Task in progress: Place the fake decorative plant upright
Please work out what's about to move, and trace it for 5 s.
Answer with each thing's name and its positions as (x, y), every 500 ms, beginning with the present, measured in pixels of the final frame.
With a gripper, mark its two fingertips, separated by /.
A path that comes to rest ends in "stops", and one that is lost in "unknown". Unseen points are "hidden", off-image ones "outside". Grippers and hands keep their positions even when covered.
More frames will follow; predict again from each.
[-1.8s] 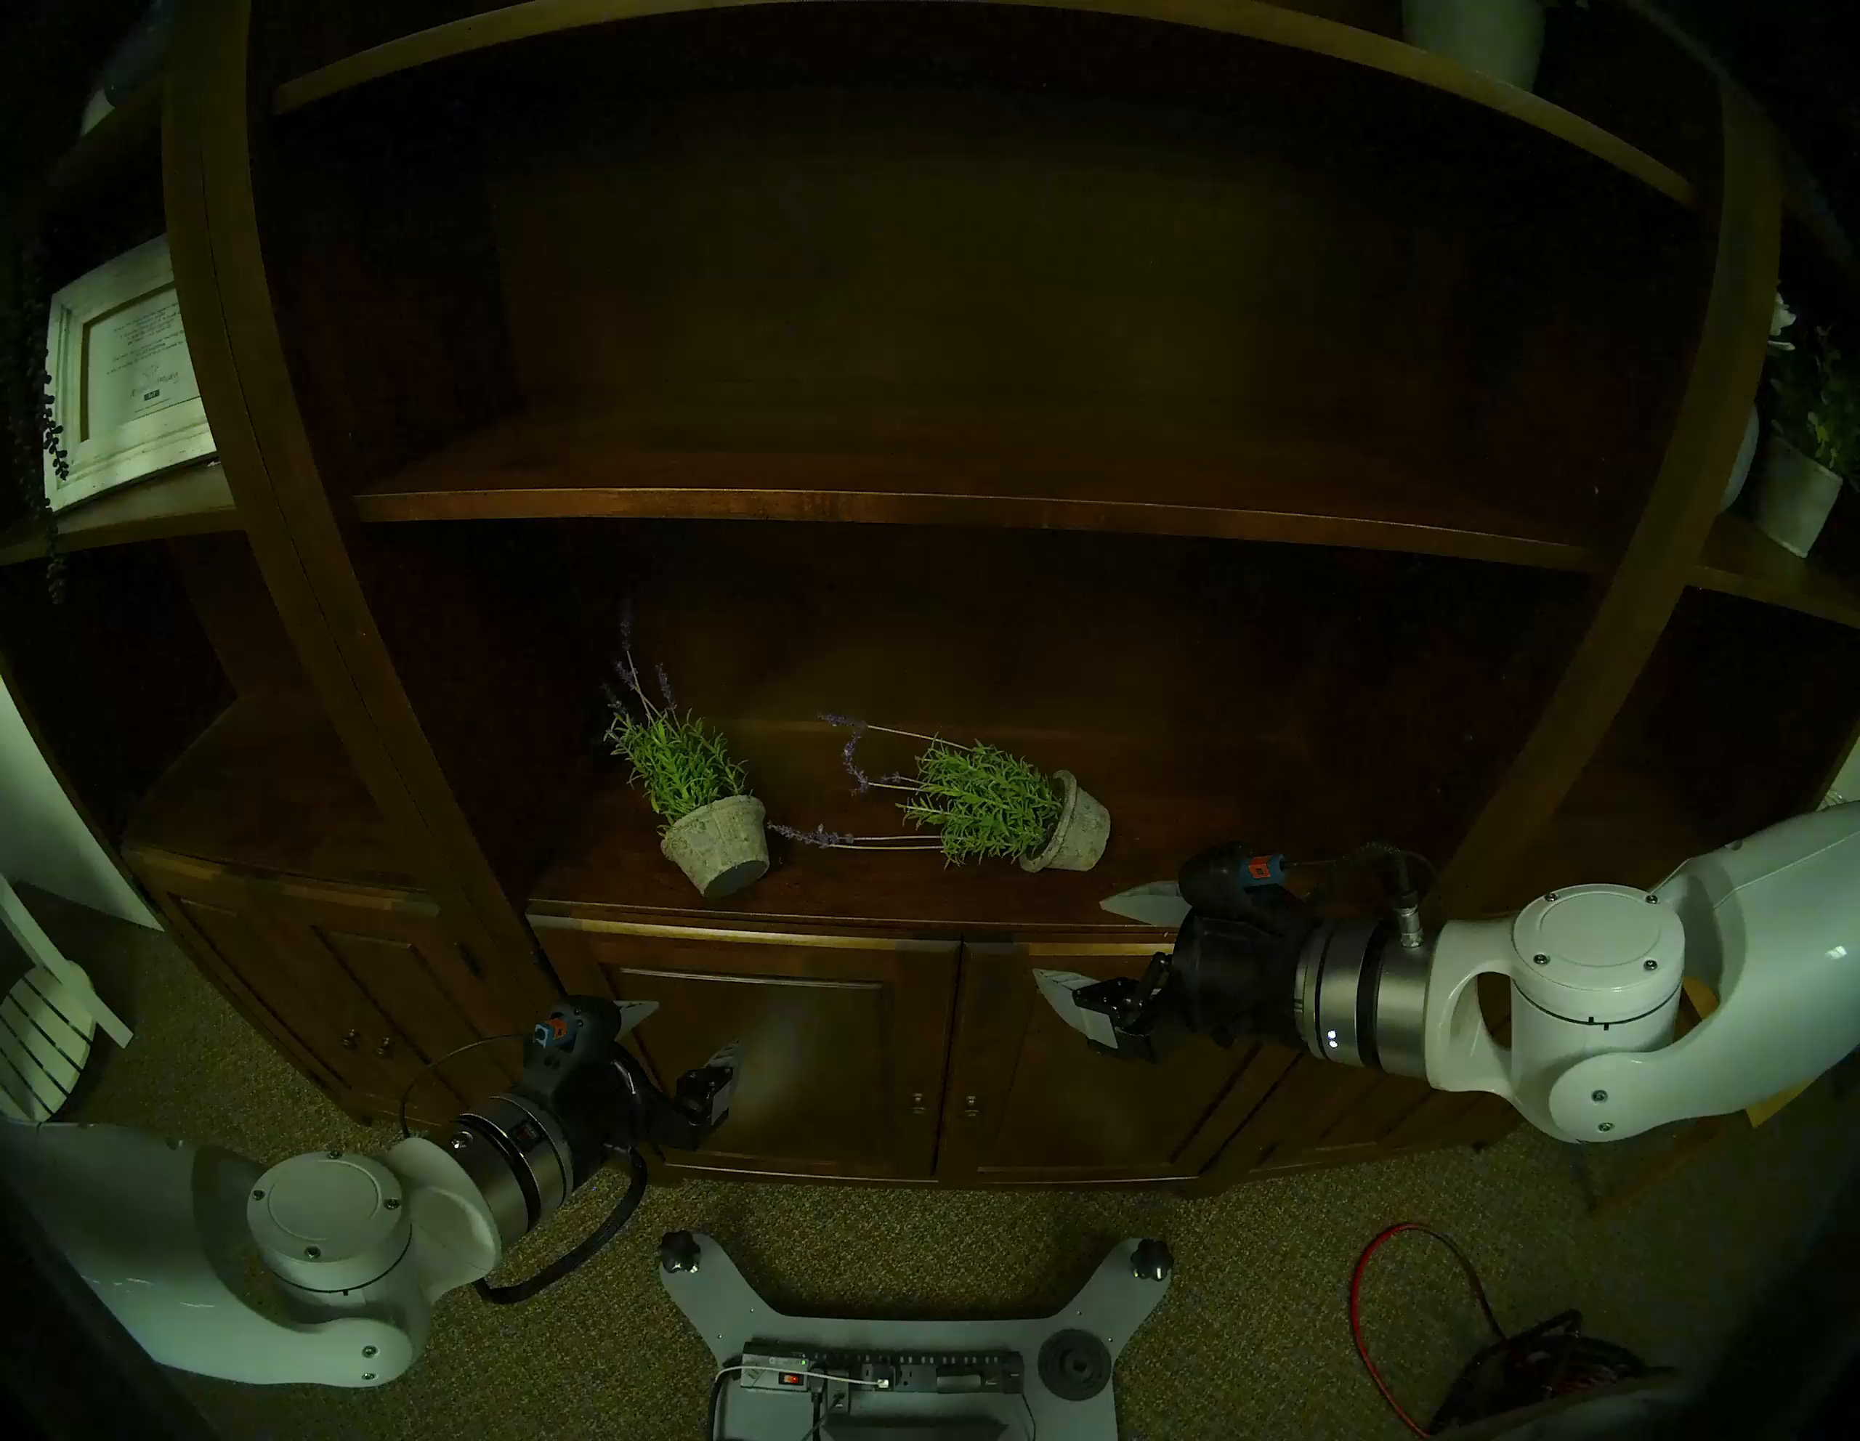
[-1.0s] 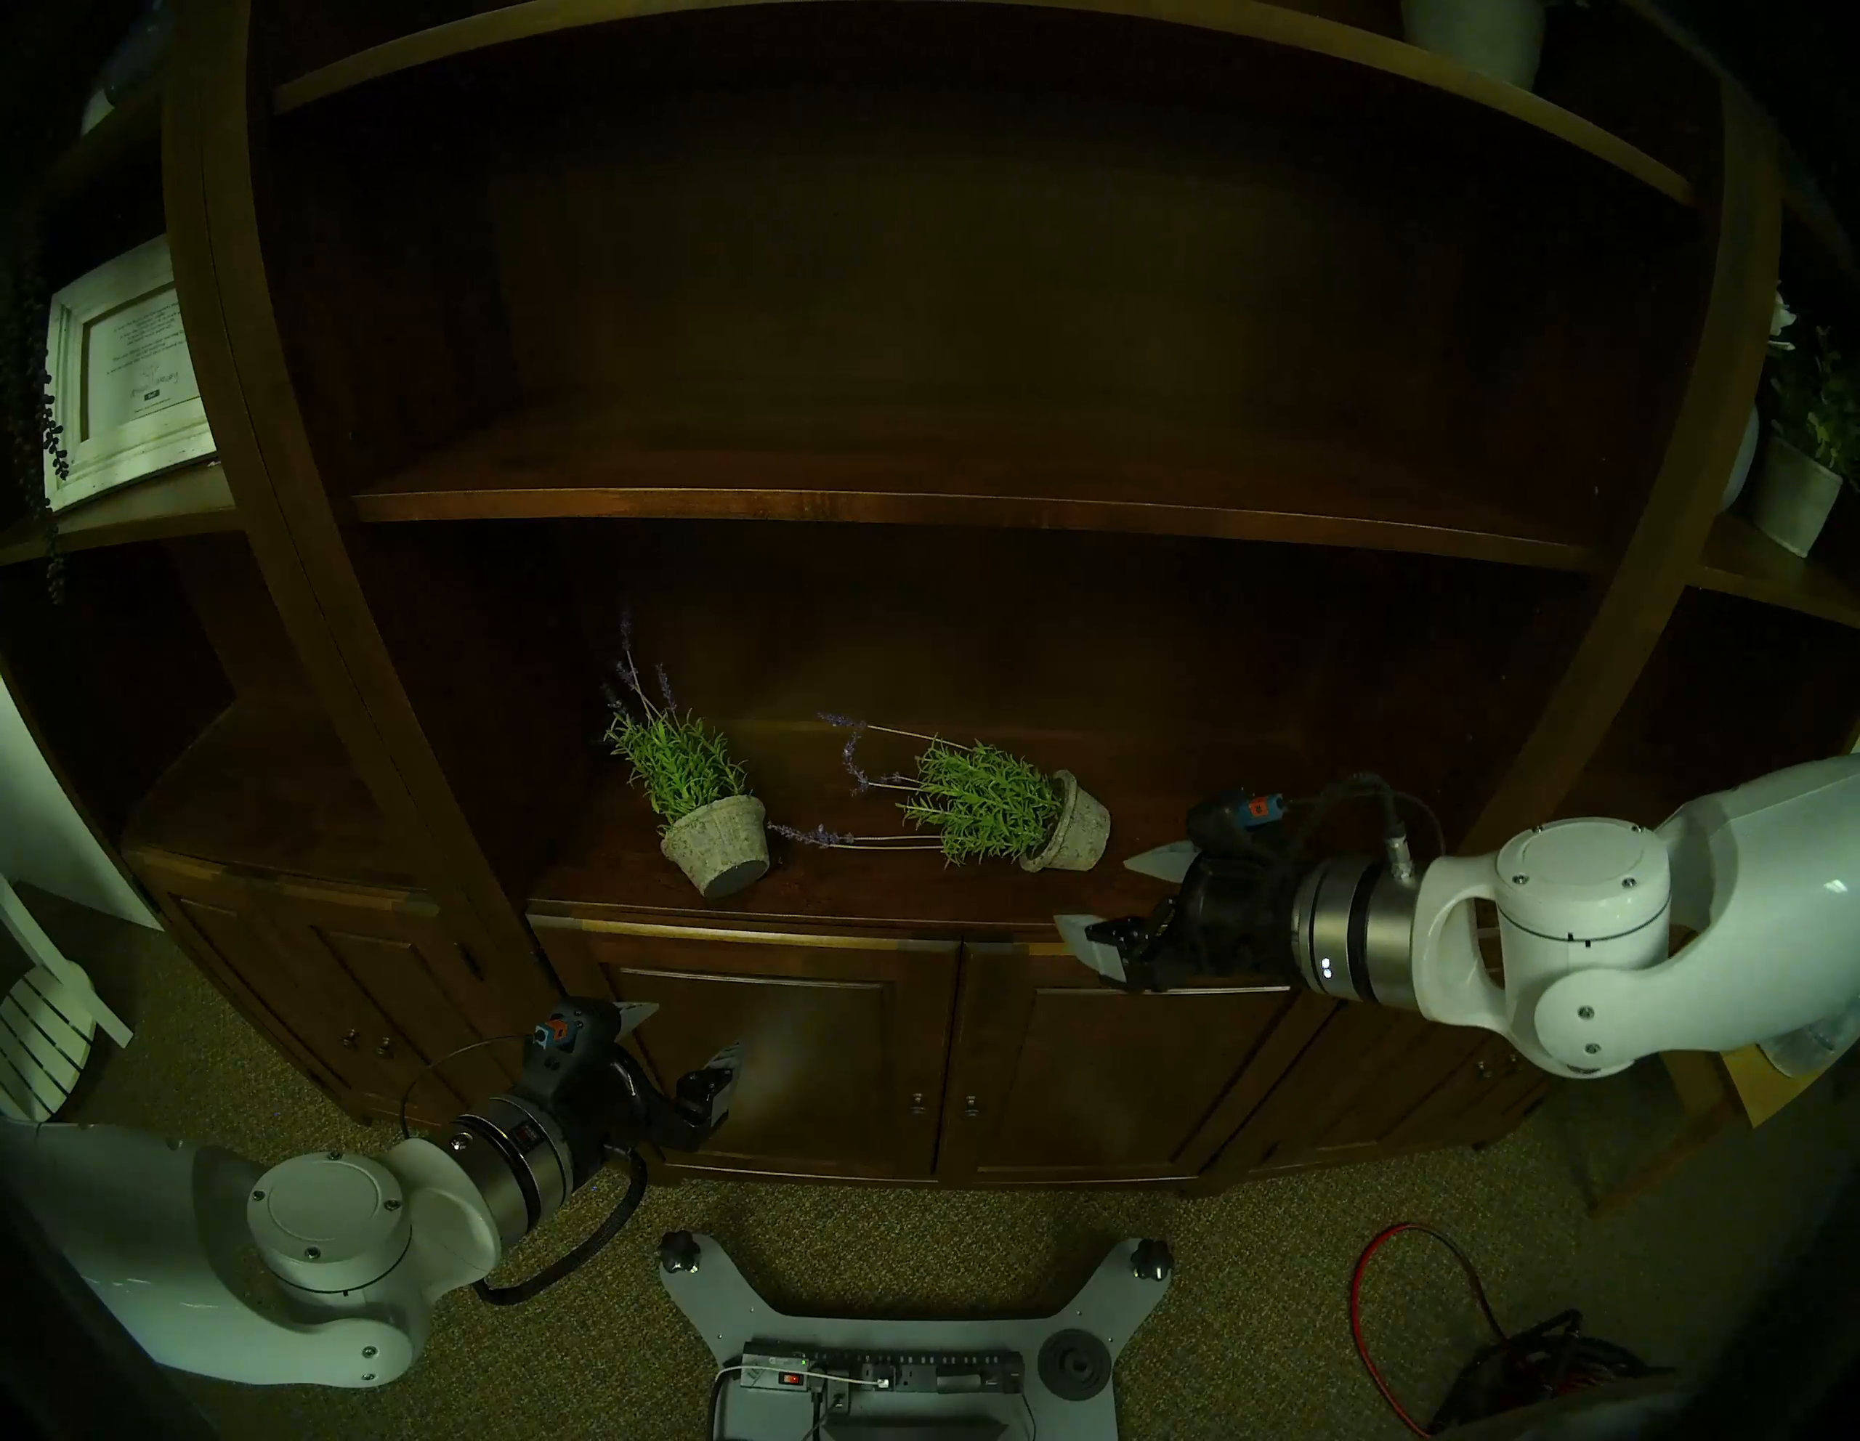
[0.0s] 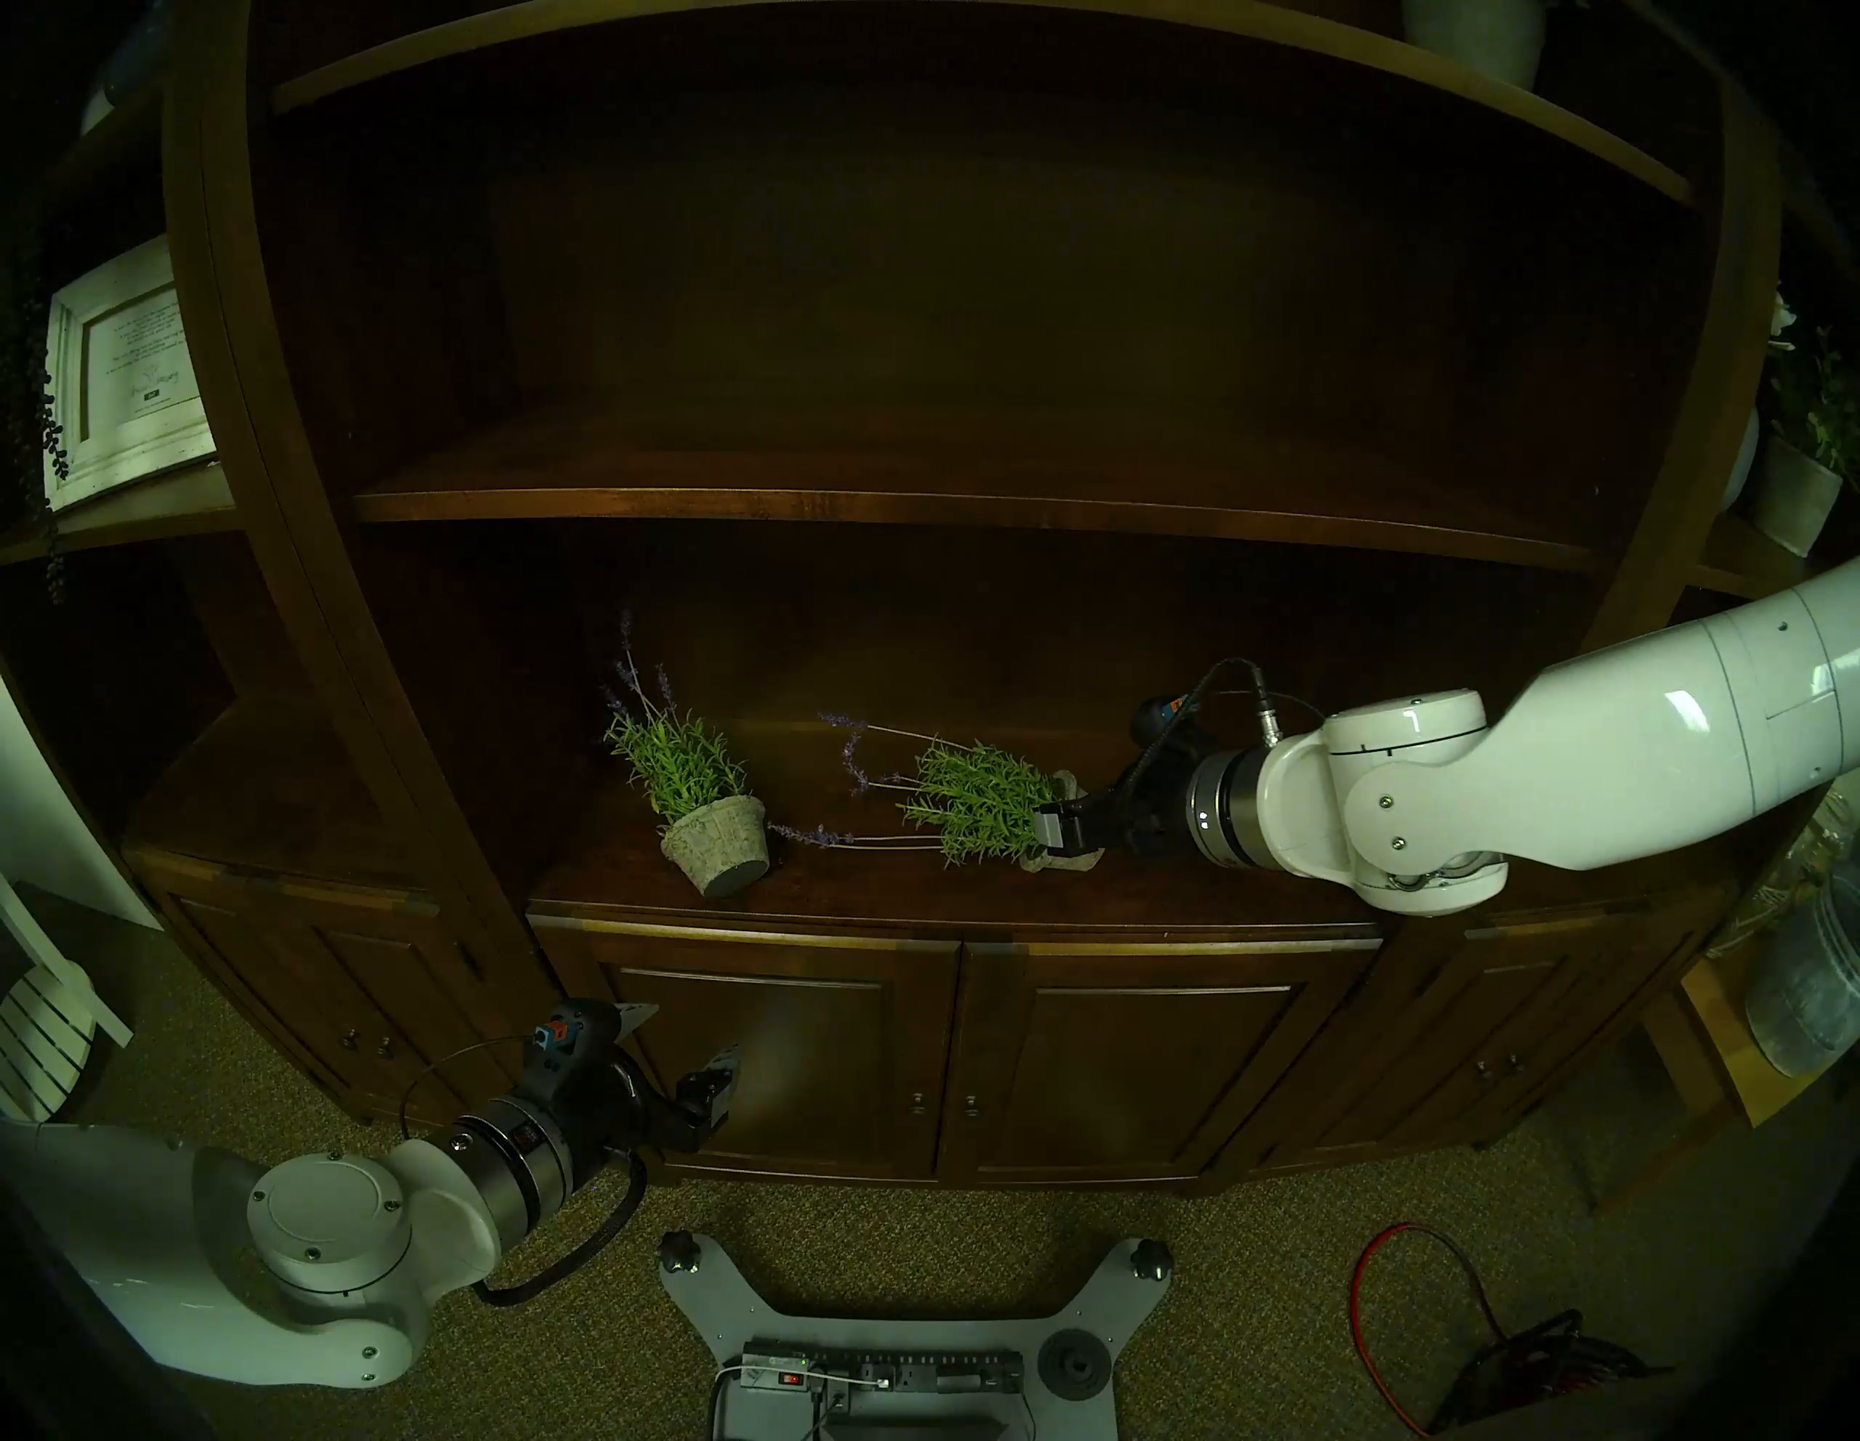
fake lavender plant in grey pot: (1003, 811) (1003, 811) (1003, 811) (1003, 811) (1003, 811) (1001, 803) (1000, 796) (1019, 772) (1026, 763) stops
robot's right gripper: (1143, 803)/(1066, 822) (1139, 830)/(1059, 844) (1141, 827)/(1061, 842) (1141, 820)/(1061, 833) (1125, 835)/(1047, 845) (1116, 832)/(1055, 839) (1112, 833)/(1066, 829) (1125, 831)/(1089, 816) (1132, 826)/(1104, 804) stops

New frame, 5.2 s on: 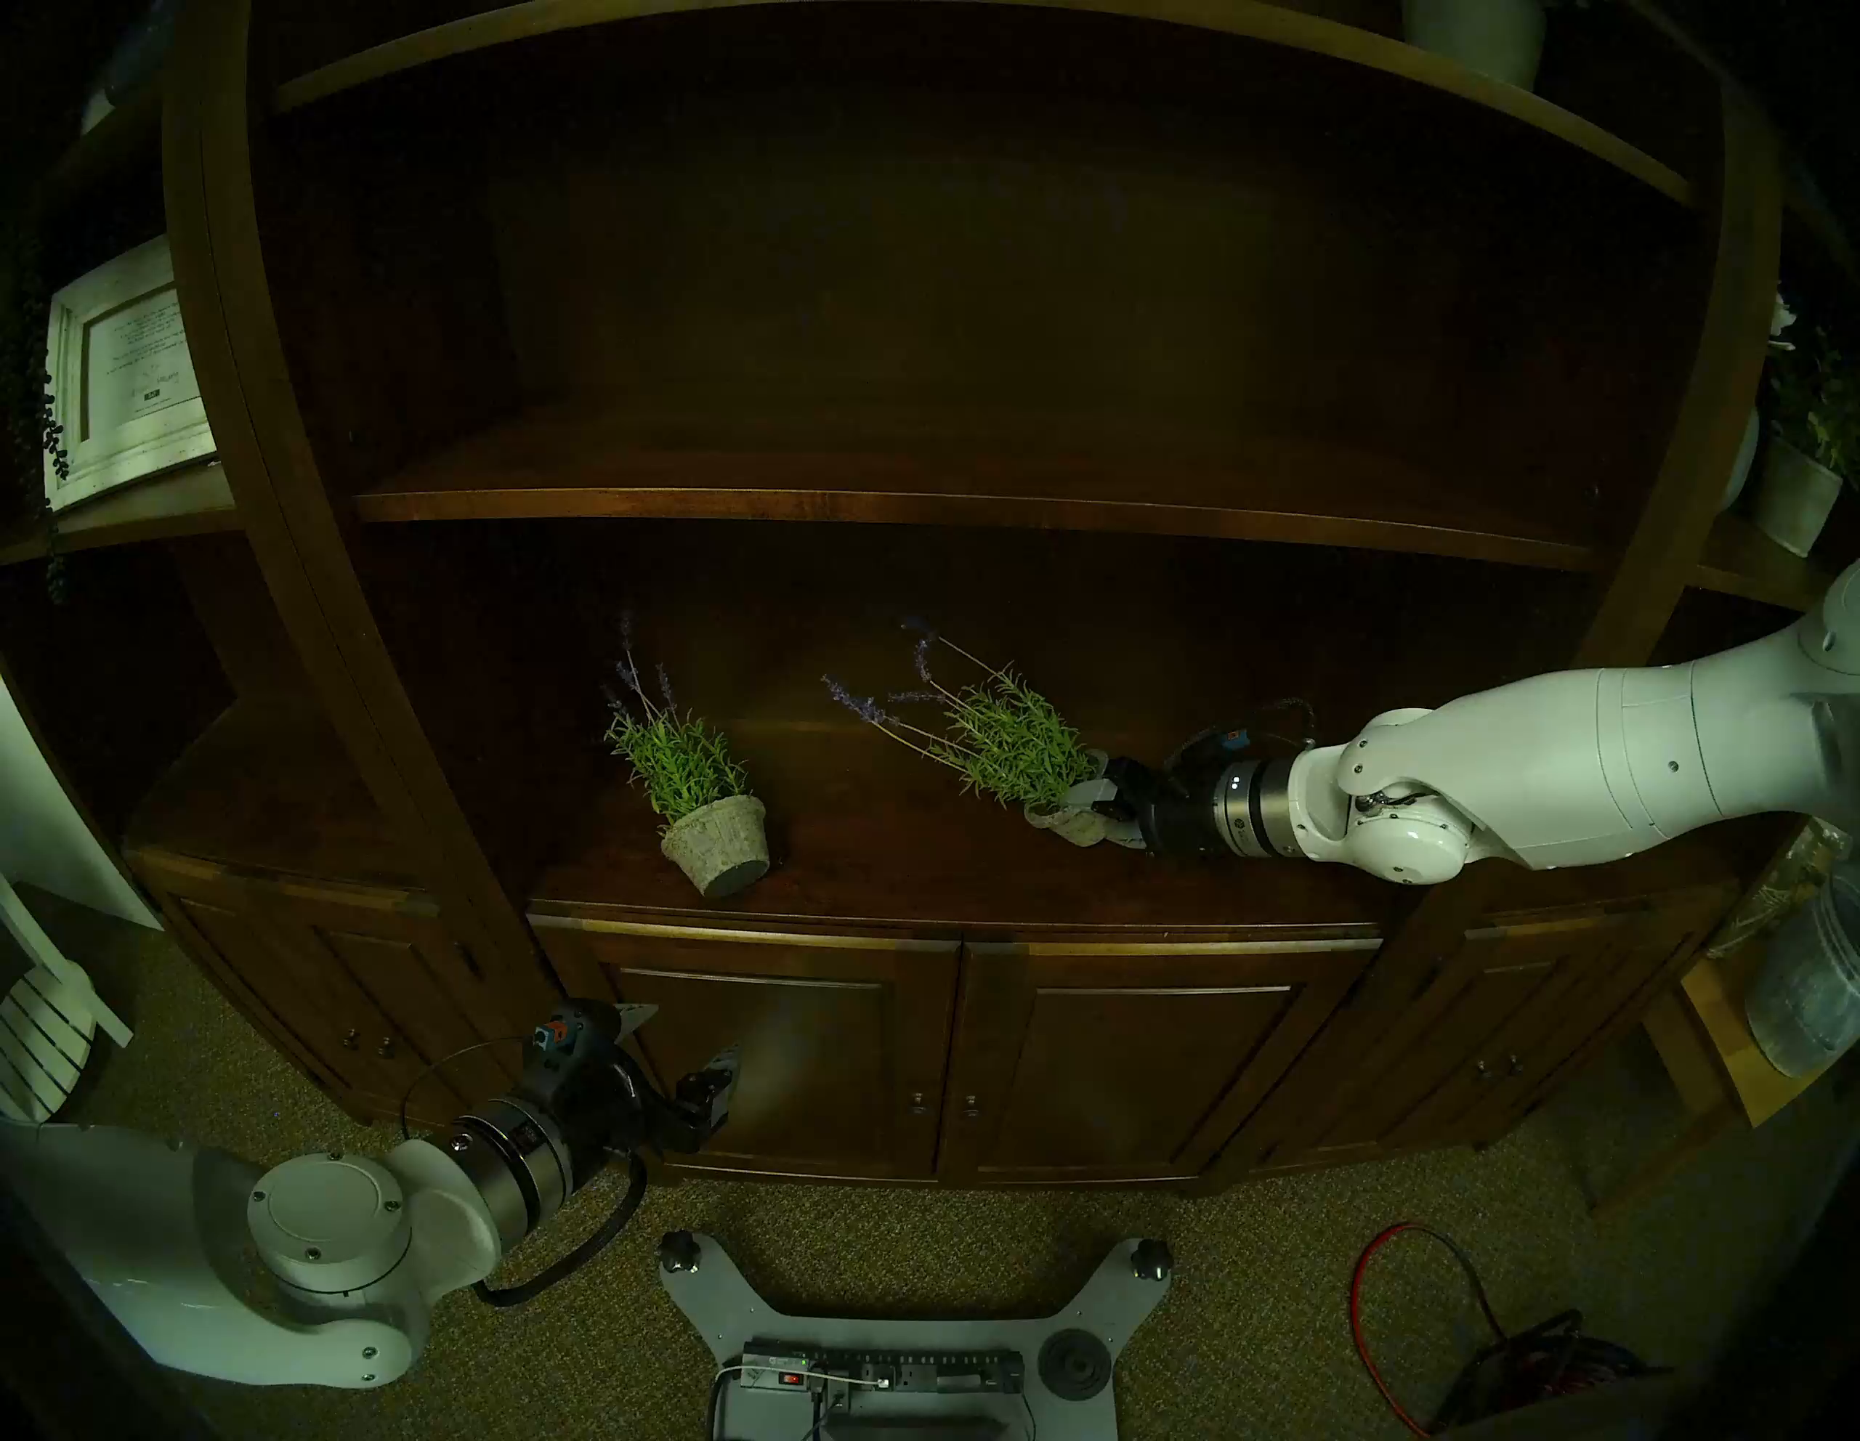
fake lavender plant in grey pot: (1032, 761) (1064, 758) (1078, 751) (1080, 751) (1079, 752) (1088, 752) (1112, 750) (1118, 748) (1114, 752) (1092, 773) (1064, 796)
robot's right gripper: (1122, 828)/(1095, 804) (1146, 836)/(1125, 816) (1165, 830)/(1148, 811) (1165, 830)/(1143, 807) (1163, 837)/(1138, 810) (1172, 838)/(1148, 813) (1199, 834)/(1178, 811) (1204, 832)/(1178, 803) (1201, 831)/(1173, 800) (1191, 838)/(1164, 820) (1164, 847)/(1133, 836)

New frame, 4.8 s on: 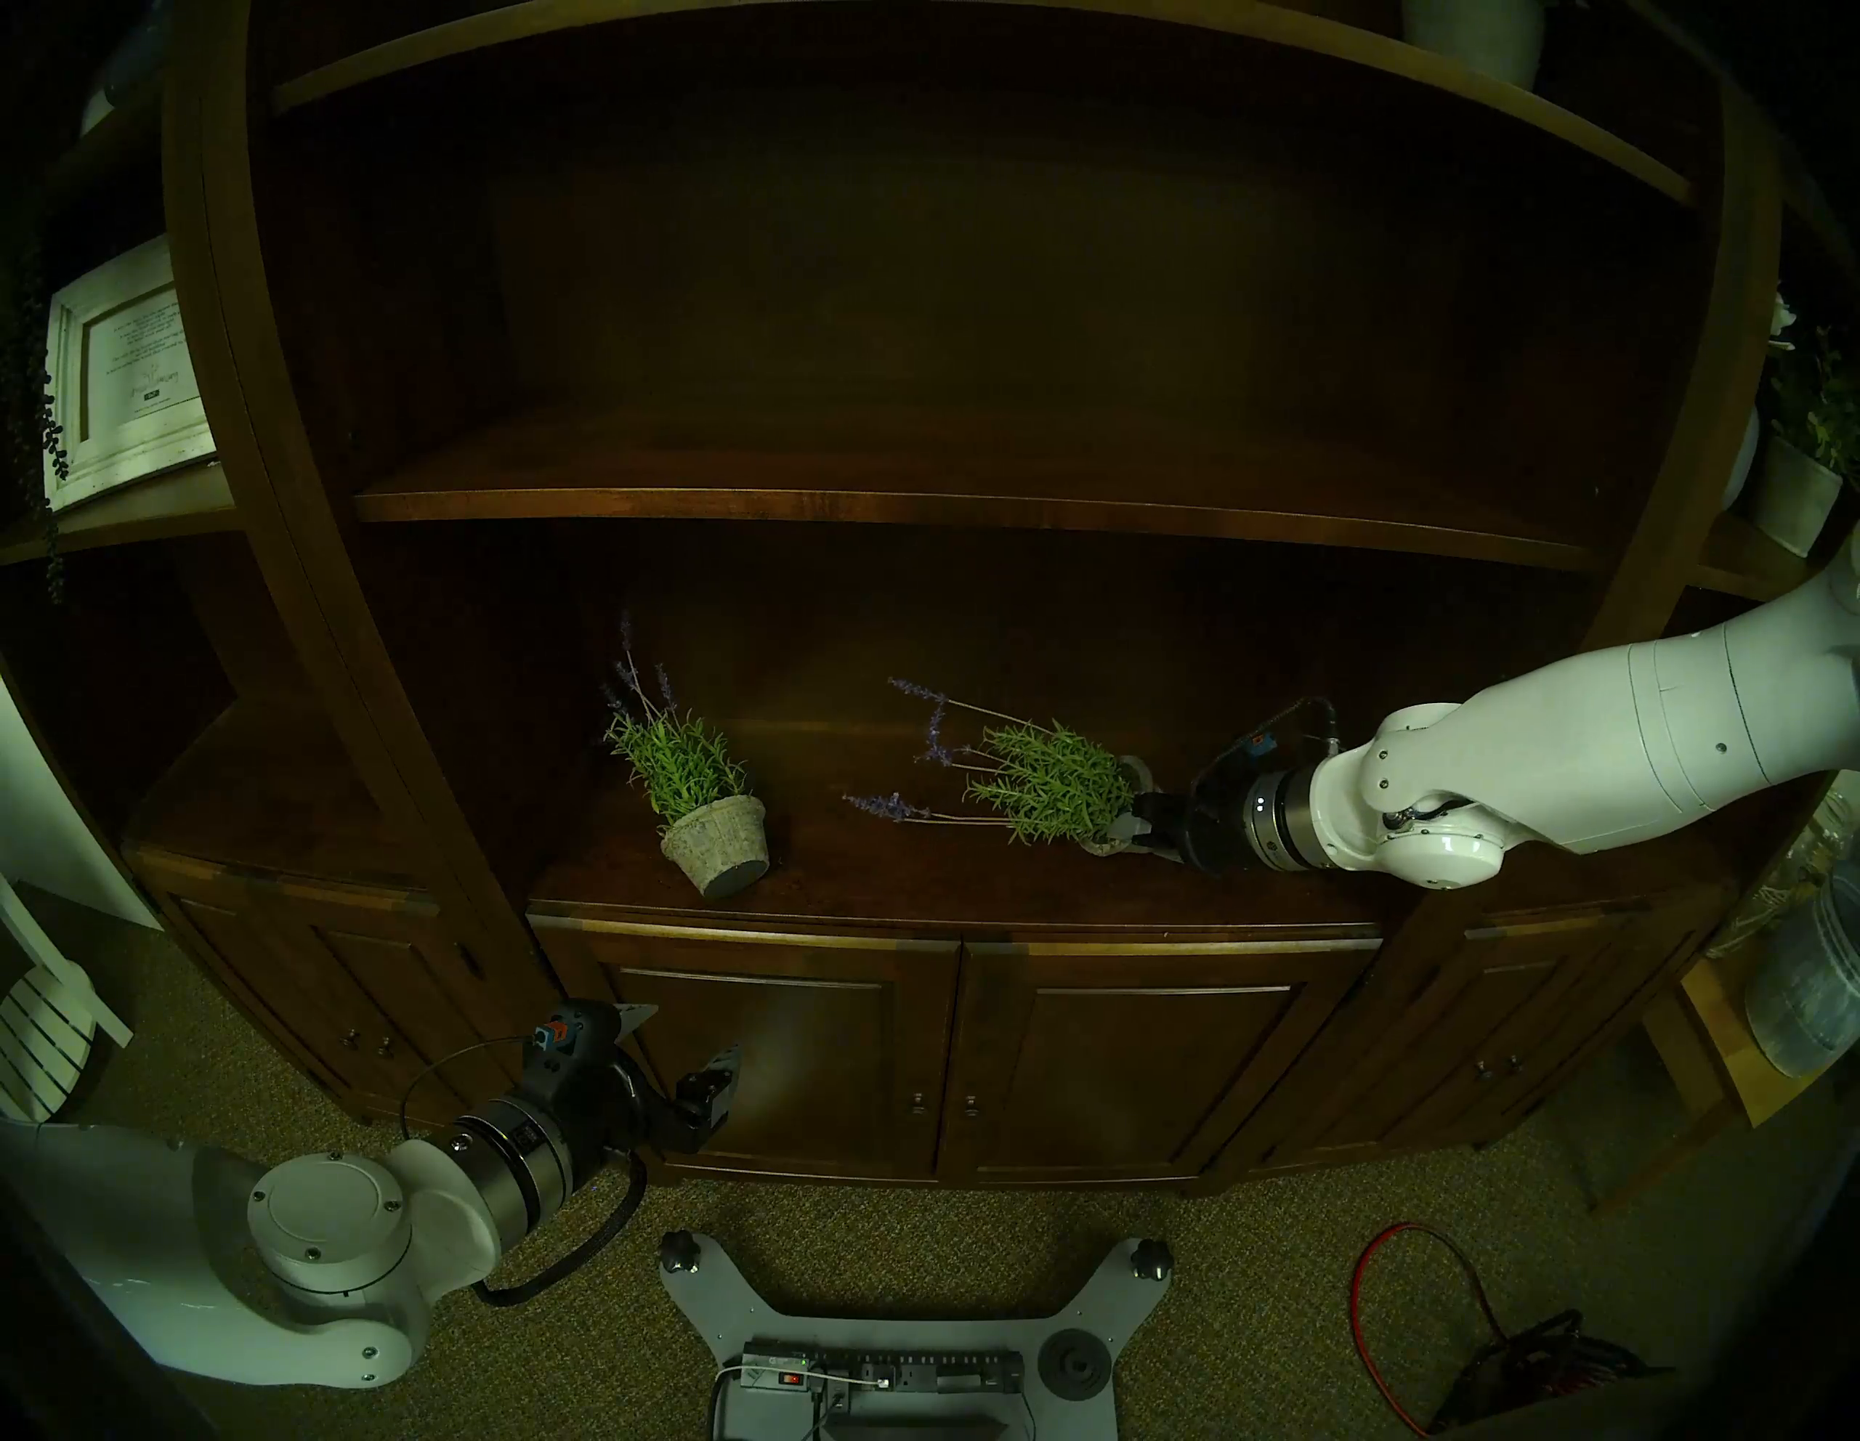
robot's right gripper: (1172, 845)/(1143, 832) (1156, 847)/(1124, 840) (1150, 829)/(1114, 824) (1163, 824)/(1088, 816) (1153, 823)/(1075, 822) (1167, 802)/(1085, 808) (1166, 793)/(1081, 805) (1156, 792)/(1083, 803) (1139, 795)/(1090, 804) (1128, 794)/(1080, 802) (1133, 778)/(1086, 786)

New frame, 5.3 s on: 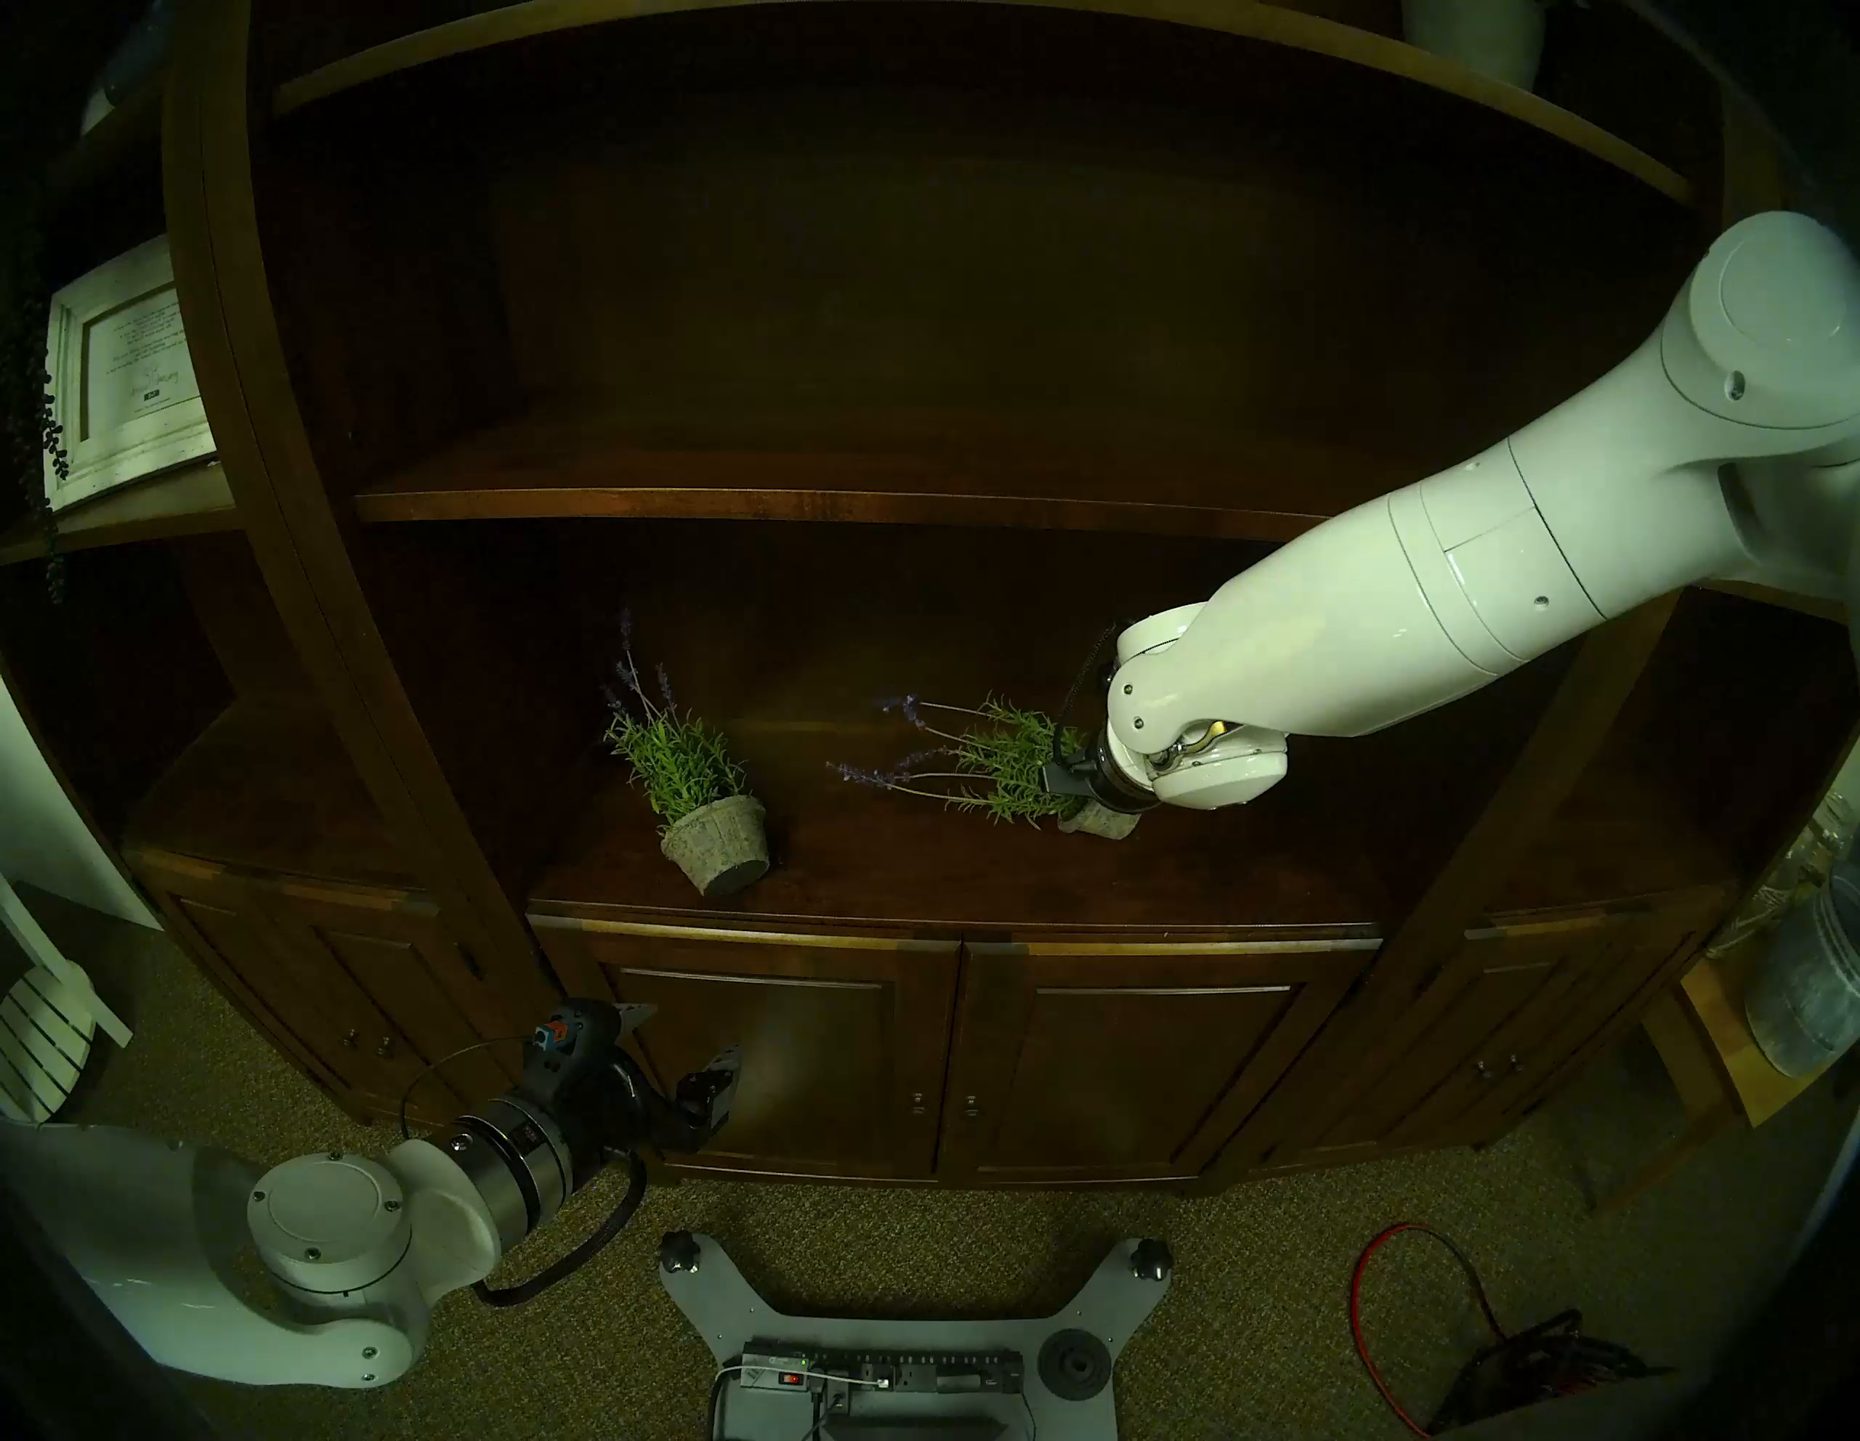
fake lavender plant in grey pot: (1043, 770) (1048, 768) (1055, 764) (1067, 752) (1097, 744) (1129, 744) stops
robot's right gripper: (1129, 776)/(1092, 782) (1121, 774)/(1111, 774) (1136, 767)/(1131, 767) (1149, 762)/(1144, 761) (1172, 771)/(1167, 769) (1198, 799)/(1193, 798) (1197, 815)/(1172, 809) (1188, 821)/(1161, 813) (1192, 818)/(1168, 812) (1198, 827)/(1160, 817) (1212, 835)/(1135, 815)

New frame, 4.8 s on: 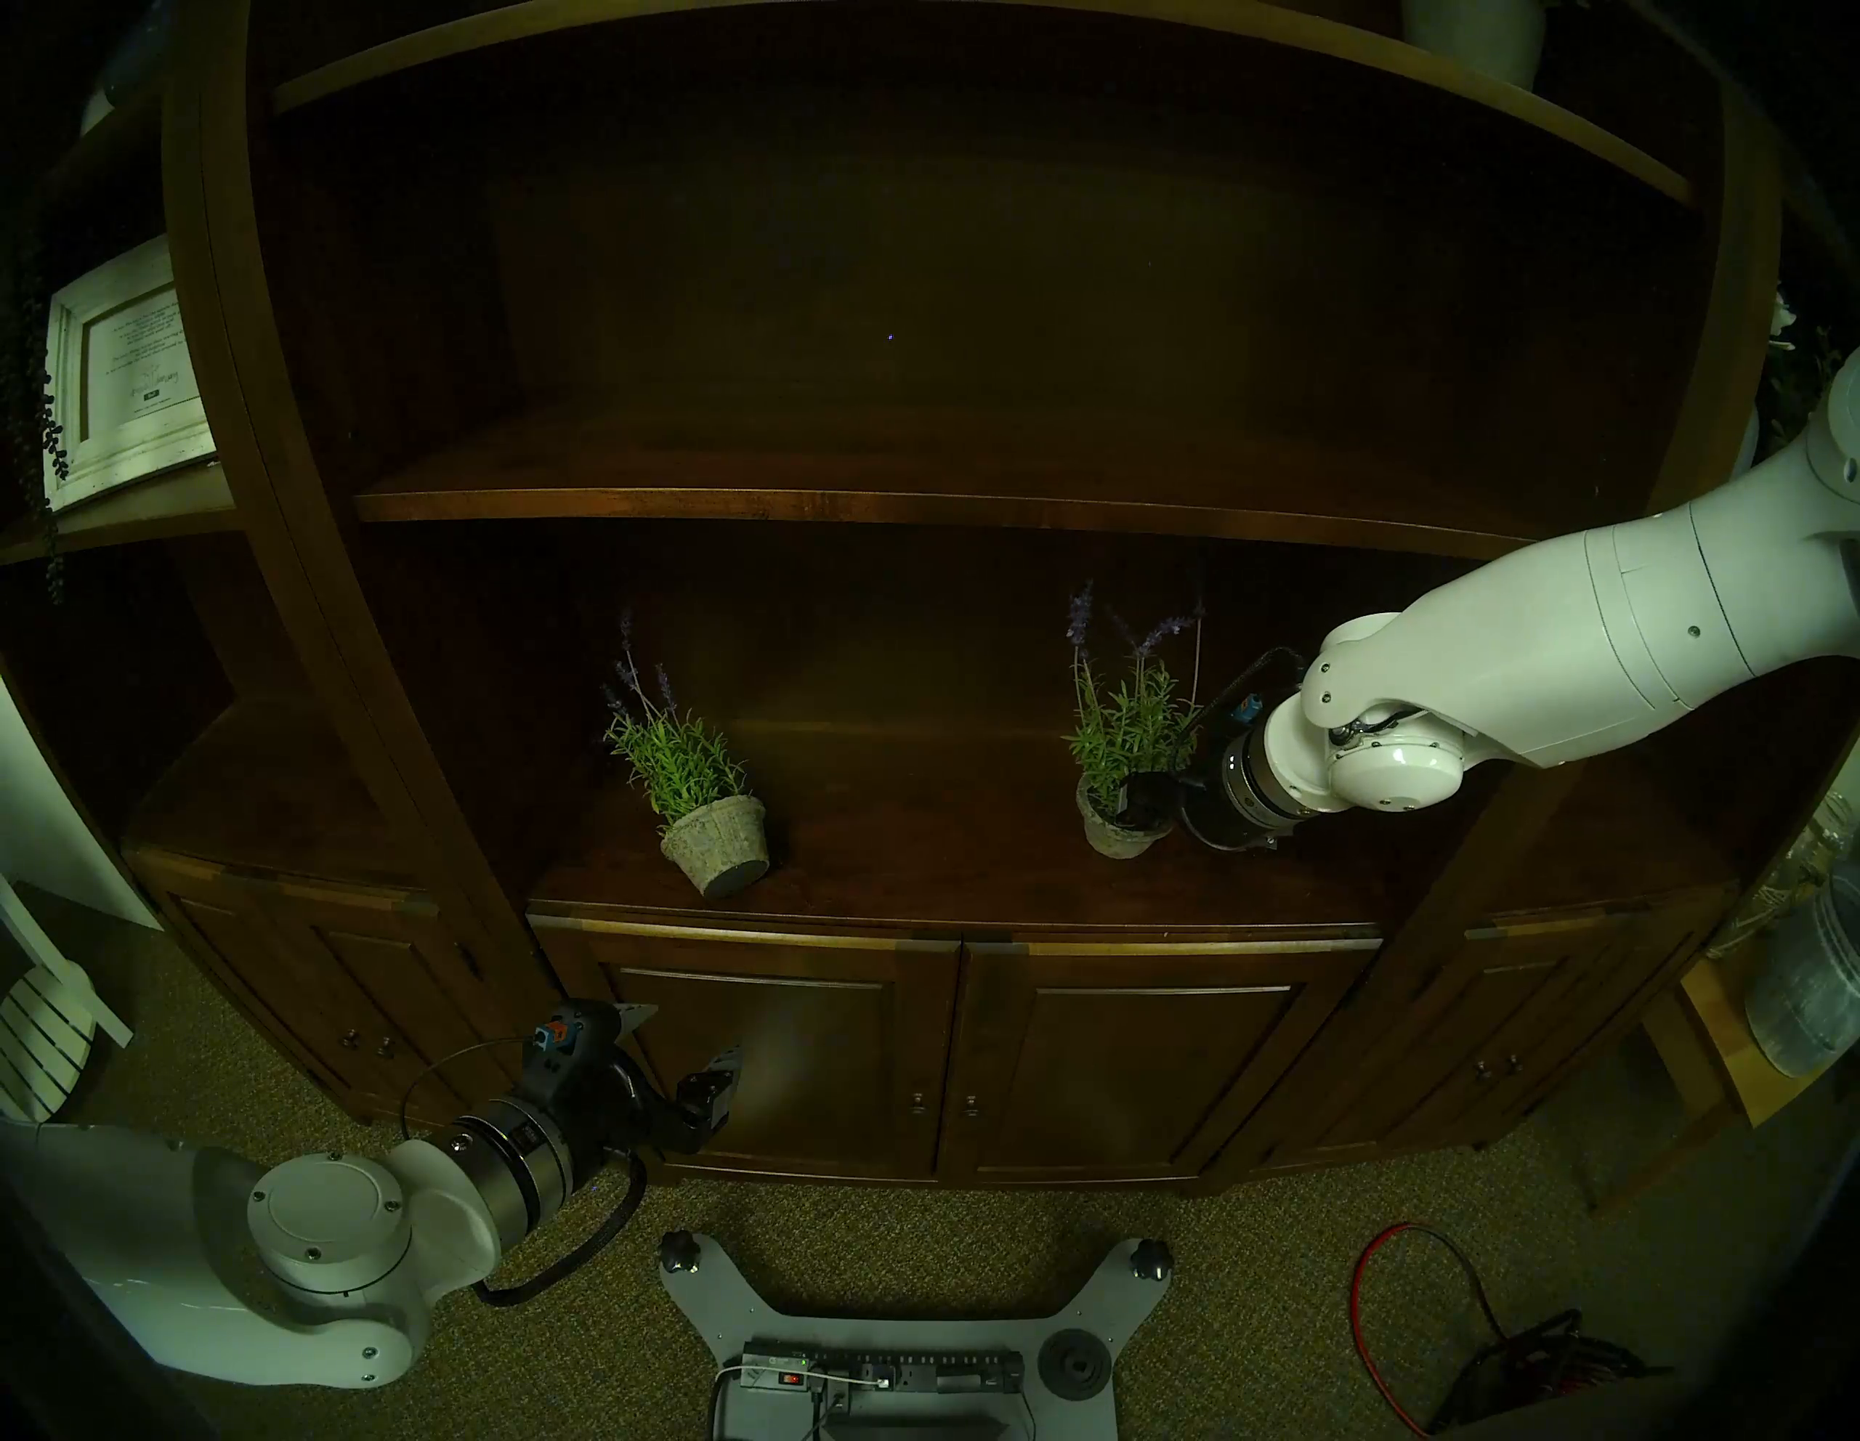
robot's right gripper: (1215, 833)/(1139, 814) (1214, 830)/(1136, 810) (1216, 820)/(1134, 803) (1182, 832)/(1095, 819) (1146, 834)/(1050, 835) (1170, 772)/(1071, 783) (1232, 776)/(1136, 800) (1216, 813)/(1129, 845) (1207, 884)/(1130, 920) (1197, 904)/(1131, 950) (1198, 918)/(1148, 980)

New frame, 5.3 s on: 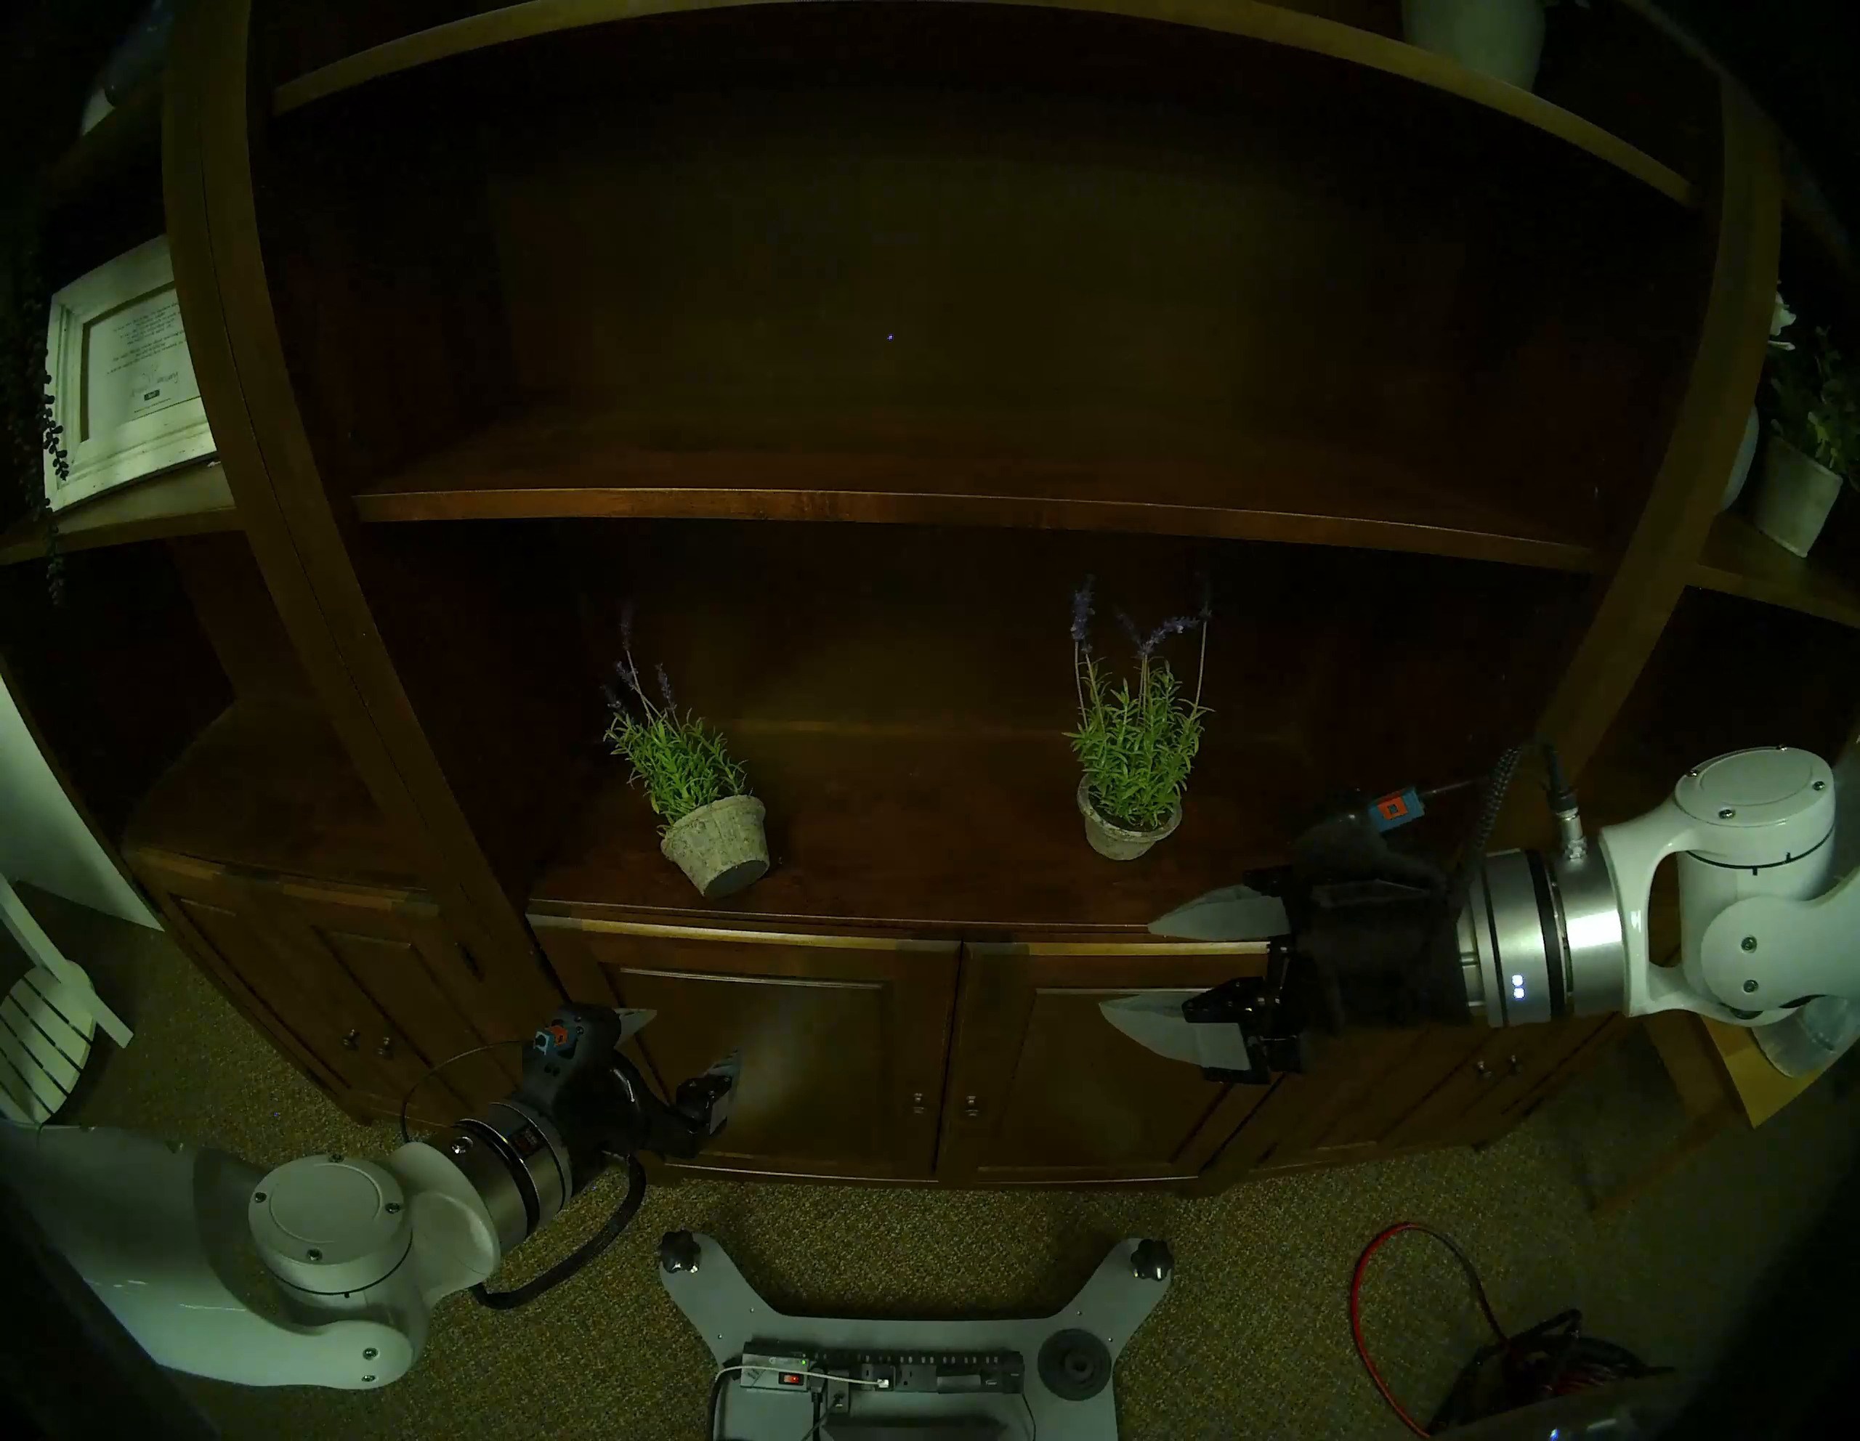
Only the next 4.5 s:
robot's left gripper: (624, 1029)/(709, 1068) (624, 1029)/(709, 1067) (624, 1028)/(709, 1067) (624, 1028)/(709, 1067) (624, 1028)/(709, 1066) (624, 1028)/(709, 1066) (610, 1017)/(697, 1060) (627, 941)/(715, 978) (628, 907)/(711, 940) (607, 888)/(686, 919)
robot's right gripper: (1210, 926)/(1171, 999) (1259, 944)/(1249, 1043) (1297, 956)/(1269, 1037) (1304, 954)/(1254, 1020) (1297, 955)/(1240, 1018) stops

